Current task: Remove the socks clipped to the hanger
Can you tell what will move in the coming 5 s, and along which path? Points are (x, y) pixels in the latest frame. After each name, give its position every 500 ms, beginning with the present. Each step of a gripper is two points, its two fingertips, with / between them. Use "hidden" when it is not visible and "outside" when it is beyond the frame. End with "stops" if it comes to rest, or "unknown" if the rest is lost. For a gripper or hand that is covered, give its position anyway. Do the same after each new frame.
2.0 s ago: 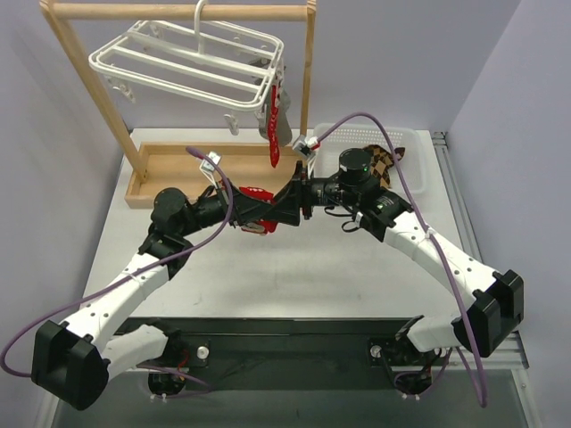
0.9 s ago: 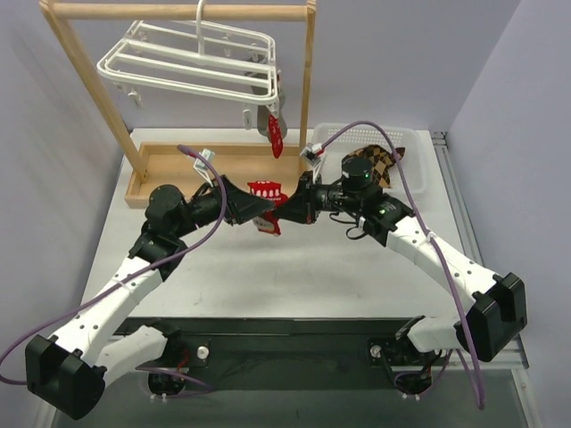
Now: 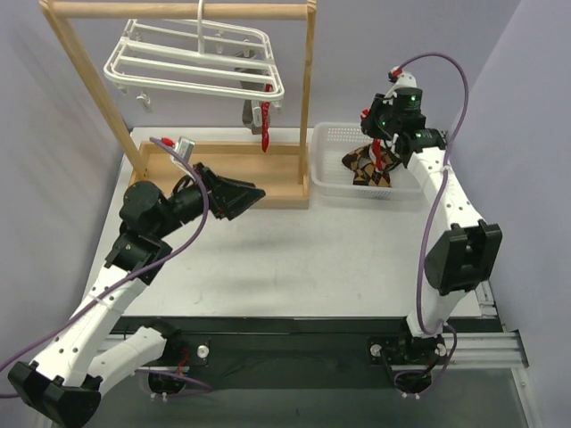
red Christmas sock: (374, 143) (361, 162) stops
red snowflake sock: (266, 118) (280, 114) (269, 114) (276, 112) (265, 111) (276, 122) (276, 116) (274, 128) (281, 115) (284, 120) (267, 135)
gray striped sock: (256, 96) (264, 96) (256, 94) (261, 96) (251, 94) (263, 105) (287, 101) (284, 115) (288, 106) (272, 105) (279, 103)
gray striped sock: (249, 91) (251, 93) (245, 91) (248, 94) (242, 90) (252, 101) (282, 95) (278, 104) (278, 98) (263, 98) (273, 98)
robot's left gripper: (254, 186)/(264, 191) (244, 128)/(257, 130) (195, 110)/(210, 105) (204, 146)/(215, 148) (214, 177)/(224, 182) (217, 203)/(229, 200) (222, 196)/(232, 187) (237, 191)/(247, 184) (259, 154)/(281, 157) (290, 133)/(290, 133) (265, 136)/(265, 136)
robot's right gripper: (362, 125)/(367, 126) (350, 144)/(380, 150) (300, 120)/(323, 112) (281, 114)/(298, 100) (278, 98)/(286, 90) (262, 111)/(266, 106) (265, 137)/(277, 126) (296, 137)/(315, 130) (304, 136)/(321, 132) (308, 148)/(324, 144) (302, 154)/(319, 149)

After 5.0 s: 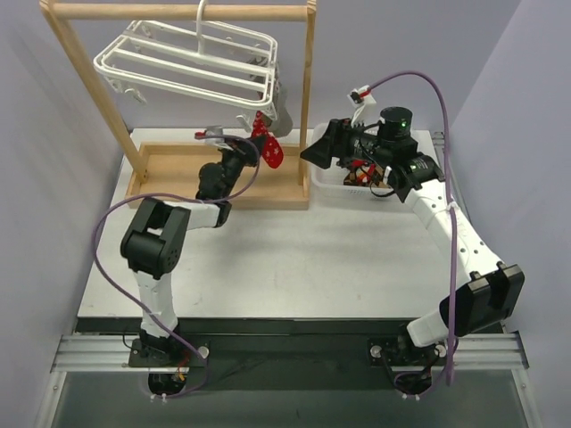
red snowflake sock: (267, 136) (257, 148) (254, 156) (256, 163) (257, 166) (256, 166) (256, 167) (256, 168) (255, 195) (256, 203) (259, 202)
gray striped sock: (279, 103) (265, 114) (290, 125) (286, 128) (287, 131) (285, 133) (287, 134) (286, 135) (287, 136) (285, 128) (288, 127)
gray striped sock: (273, 98) (263, 105) (289, 117) stops
robot's left gripper: (265, 136)/(265, 136) (253, 148)/(253, 148) (251, 161)/(251, 161) (253, 171)/(253, 171) (254, 173)/(254, 173) (254, 175)/(254, 175) (255, 176)/(255, 176) (255, 177)/(255, 177) (256, 180)/(256, 180) stops
robot's right gripper: (302, 154)/(319, 149) (285, 131)/(302, 125) (271, 112)/(284, 109) (262, 102)/(268, 106) (252, 101)/(254, 103) (254, 95)/(253, 97) (253, 96)/(252, 97) (253, 98)/(252, 98) (251, 99)/(251, 99) (250, 106)/(251, 107) (253, 130)/(260, 134)

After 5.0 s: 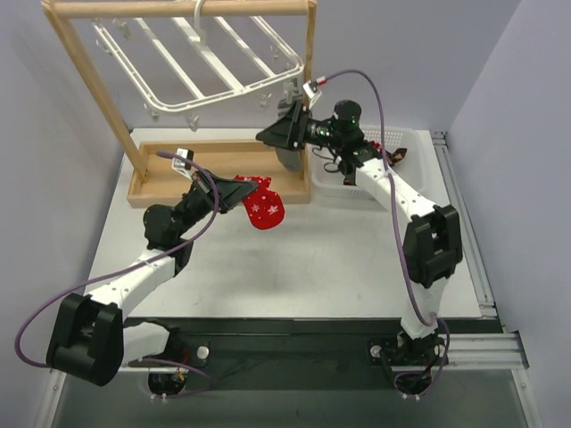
red snowflake sock: (259, 202) (257, 199) (267, 192) (313, 168) (355, 154) (345, 166) (339, 167) stops
gray striped sock: (289, 128) (286, 128) (286, 126) (287, 126) (287, 128) (288, 130) (287, 128) (289, 128) (292, 128) (284, 141) (274, 160)
robot's left gripper: (257, 182)/(257, 182) (253, 177)/(253, 177) (254, 178)/(254, 178) (246, 177)/(247, 177) (247, 181)/(249, 180) (248, 183)/(253, 183) (254, 169)/(270, 174) (277, 145)/(286, 150) (285, 147)/(285, 147) (275, 140)/(275, 140) (266, 159)/(266, 159)
robot's right gripper: (256, 137)/(264, 141) (270, 181)/(276, 178) (263, 192)/(264, 192) (331, 157)/(333, 158) (363, 129)/(377, 134) (337, 145)/(366, 151) (323, 156)/(349, 159) (327, 161)/(352, 163) (328, 163)/(352, 165) (316, 141)/(339, 141) (298, 105)/(319, 109)

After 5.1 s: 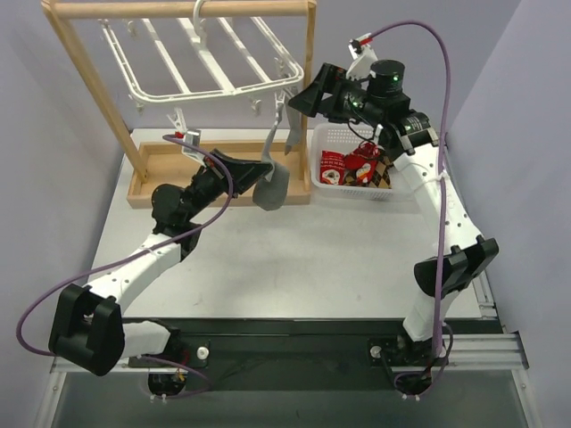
gray striped sock: (271, 165) (290, 167) (292, 168) (295, 168) (293, 186) (291, 201) (281, 200) (271, 197) (277, 198) (292, 202) (318, 189)
robot's left gripper: (271, 163)/(271, 163) (288, 174)/(288, 174) (293, 178)/(293, 178) (294, 179)/(294, 179) (295, 180)/(295, 180) (292, 185)/(292, 185) (276, 183)/(276, 183) (266, 181)/(266, 181) (272, 181)/(272, 181) (293, 185)/(293, 185) (277, 173)/(283, 178)
robot's right gripper: (291, 102)/(314, 106) (280, 107)/(305, 106) (271, 113)/(293, 107) (271, 107)/(287, 101) (276, 103)/(284, 100) (267, 112)/(281, 106) (261, 136)/(297, 122) (278, 173)/(314, 158) (280, 210)/(302, 187) (287, 210)/(297, 194) (301, 191)/(304, 189)

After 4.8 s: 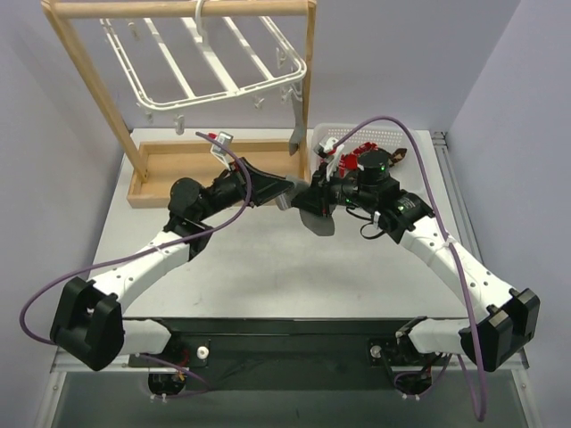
gray striped sock: (308, 206) (335, 161) (350, 163) (344, 166) stops
gray striped sock: (297, 119) (296, 123) (299, 121) (297, 123) (297, 123) (295, 123) (287, 134) (284, 138) (281, 140) (272, 143) (274, 153)
robot's left gripper: (292, 181)/(293, 182) (261, 171)/(271, 177) (258, 178)/(269, 182) (265, 188)/(274, 189) (267, 192)/(274, 192) (267, 192)/(275, 192) (264, 189)/(279, 194) (260, 177)/(284, 186) (266, 163)/(281, 169) (269, 163)/(269, 163) (274, 169)/(274, 169)
robot's right gripper: (293, 201)/(295, 199) (328, 156)/(332, 155) (352, 142)/(379, 141) (325, 140)/(348, 140) (295, 134)/(312, 134) (298, 131)/(304, 131) (288, 143)/(290, 144) (280, 144)/(282, 145) (277, 152)/(280, 153) (279, 148)/(292, 151) (296, 110)/(314, 111)

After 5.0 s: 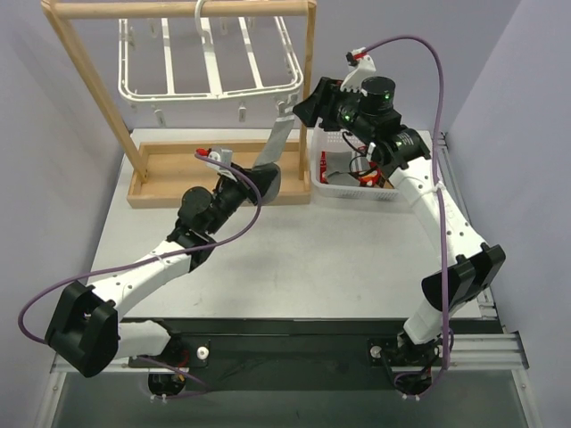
gray striped sock: (275, 154) (282, 160) (287, 164) (289, 165) (289, 167) (286, 172) (284, 173) (283, 175) (285, 176) stops
robot's left gripper: (275, 169)/(275, 169) (288, 177)/(288, 177) (293, 182)/(293, 182) (297, 186)/(297, 186) (297, 187)/(297, 187) (293, 193)/(293, 193) (292, 194)/(292, 194) (290, 195)/(290, 195) (292, 196)/(292, 196) (297, 194)/(297, 194) (298, 195)/(298, 195)
robot's right gripper: (295, 109)/(313, 109) (286, 101)/(304, 101) (285, 91)/(300, 91) (285, 89)/(297, 89) (285, 92)/(293, 92) (285, 96)/(292, 97) (279, 93)/(295, 97) (284, 117)/(309, 117) (295, 116)/(308, 115) (281, 109)/(299, 105) (280, 102)/(298, 99)

